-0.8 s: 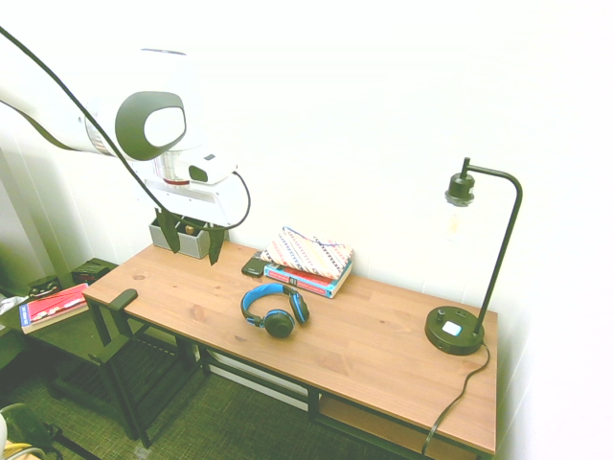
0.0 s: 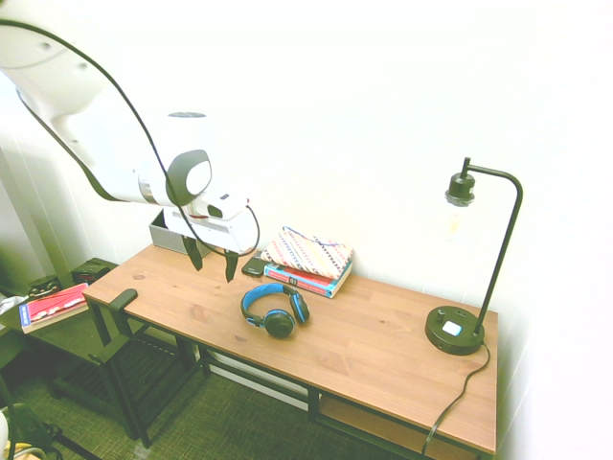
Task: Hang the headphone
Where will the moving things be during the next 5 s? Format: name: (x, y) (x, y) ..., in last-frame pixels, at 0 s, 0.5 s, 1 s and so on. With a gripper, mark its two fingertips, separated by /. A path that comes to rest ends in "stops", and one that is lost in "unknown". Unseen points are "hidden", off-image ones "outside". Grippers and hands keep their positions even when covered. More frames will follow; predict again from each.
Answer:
blue and black headphones: (275, 310) (275, 310) (275, 310) (275, 310) (277, 297) (240, 269) (124, 283) (90, 329) (94, 349) (104, 362) (114, 375)
gripper: (230, 278)/(202, 267) (255, 290)/(230, 280) (262, 293)/(241, 286) (258, 297)/(246, 293) (251, 290)/(250, 290) (210, 250)/(209, 250) (82, 270)/(81, 270) (50, 319)/(49, 318) (70, 340)/(69, 340) (80, 344)/(79, 344) (89, 334)/(81, 330)

